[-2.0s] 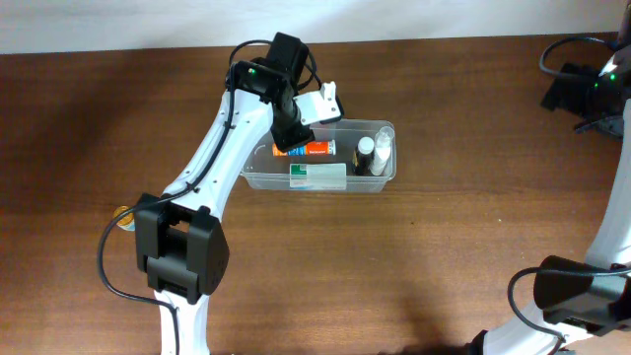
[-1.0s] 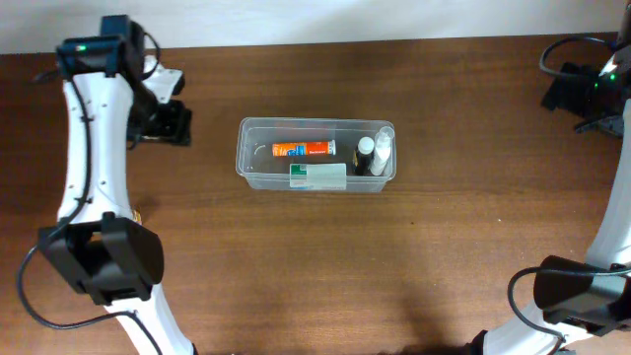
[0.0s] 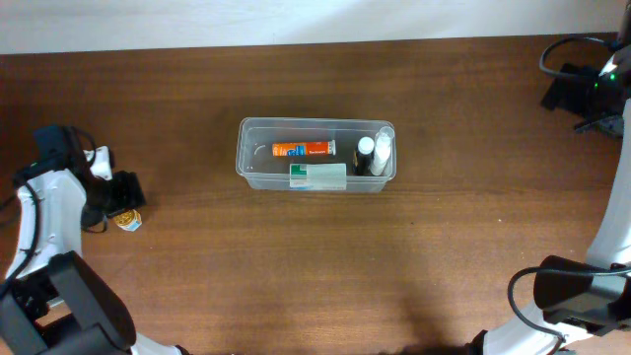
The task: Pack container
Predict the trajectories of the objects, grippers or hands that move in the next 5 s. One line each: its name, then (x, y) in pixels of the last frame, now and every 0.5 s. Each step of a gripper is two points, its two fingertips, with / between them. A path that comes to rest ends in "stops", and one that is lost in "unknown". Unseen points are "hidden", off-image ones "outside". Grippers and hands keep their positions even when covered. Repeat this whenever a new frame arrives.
small jar with gold lid: (128, 219) (128, 219) (131, 218) (133, 215) (160, 170) (180, 135) hidden (264, 158) hidden hidden (262, 172)
robot's left gripper: (111, 214)/(144, 201) (105, 216)/(137, 201) (124, 226)/(150, 213) (129, 218)/(143, 211) (139, 179)/(154, 173) (214, 110)/(231, 113) (261, 124)/(276, 131) (260, 148)/(274, 155) (262, 162)/(276, 168) (262, 164)/(278, 171) (260, 161)/(281, 172)

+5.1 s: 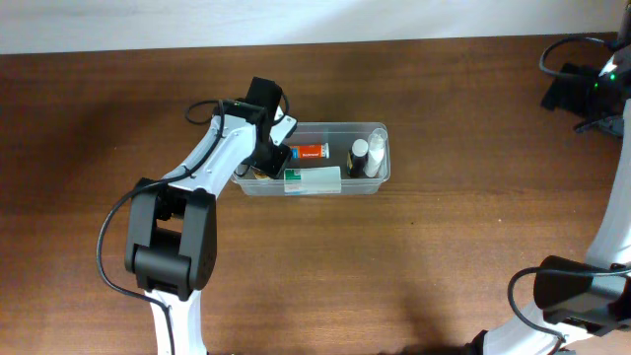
robot's left gripper: (259, 162)/(281, 172) (254, 125)/(285, 140) (218, 99)/(271, 123) (197, 135)/(253, 161) (196, 145)/(248, 163) (167, 189)/(221, 199) (169, 217)/(222, 225) (169, 222)/(222, 228) (162, 225)/(216, 229) stops

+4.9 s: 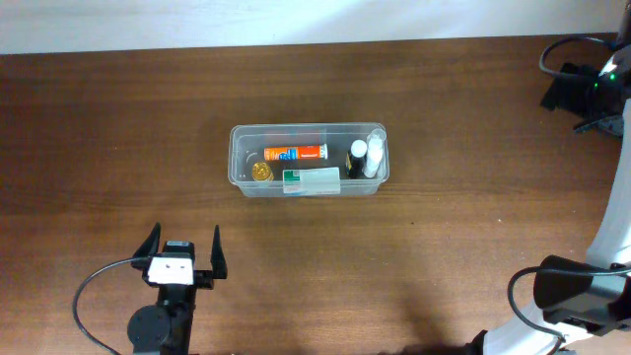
robot's right gripper: (553, 103)/(610, 129) (553, 103)/(610, 129) (553, 103)/(610, 129) (553, 103)/(610, 129) (524, 98)/(583, 119) (450, 82)/(517, 87) (460, 119)/(516, 125) (446, 191)/(496, 190) (436, 208)/(484, 205) (430, 217)/(476, 212) (432, 218)/(479, 214)

